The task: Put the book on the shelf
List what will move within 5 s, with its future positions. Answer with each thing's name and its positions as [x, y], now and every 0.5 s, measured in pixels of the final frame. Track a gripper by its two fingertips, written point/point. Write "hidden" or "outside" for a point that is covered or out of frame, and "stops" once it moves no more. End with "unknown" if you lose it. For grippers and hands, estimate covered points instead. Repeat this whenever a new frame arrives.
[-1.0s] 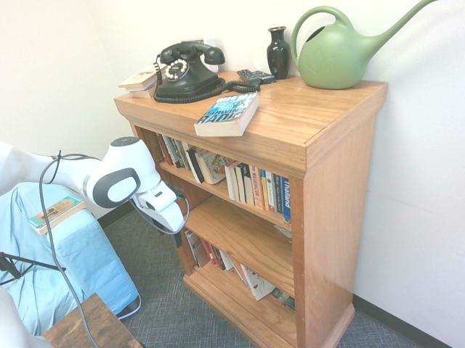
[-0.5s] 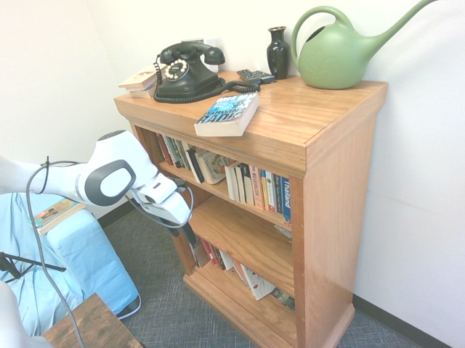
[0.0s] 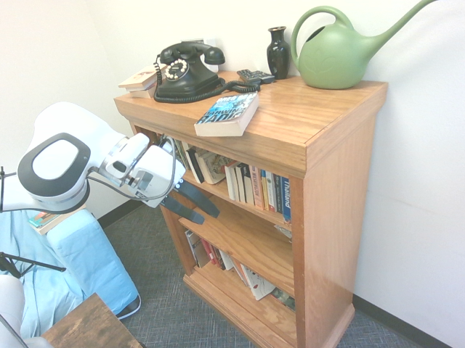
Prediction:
blue paperback book: [228, 115] [228, 115] [228, 115] [228, 115] [228, 115] [228, 114] [229, 114] [219, 118] [171, 139] [160, 166] [175, 193]
gripper: [218, 208]/[205, 216] [242, 119]/[240, 152] [237, 124]/[238, 156] [227, 119]/[230, 151] [231, 112]/[234, 145] [232, 109]/[236, 142] [234, 116]/[237, 134] [235, 124]/[236, 131] [171, 143]/[170, 148] [133, 225]/[130, 223] [171, 224]/[167, 223]

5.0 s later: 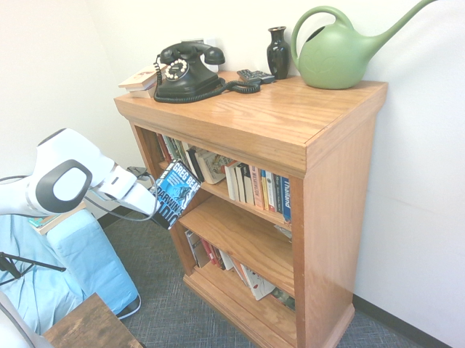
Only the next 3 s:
blue paperback book: [173, 194] [192, 185] [201, 177] [208, 170] [212, 167] [215, 165] [219, 164]
gripper: [167, 224]/[163, 222] [189, 213]/[185, 212] [203, 203]/[200, 203] [204, 191]/[201, 191] [211, 187]/[208, 187] [213, 182]/[210, 182] [218, 179]/[213, 179]

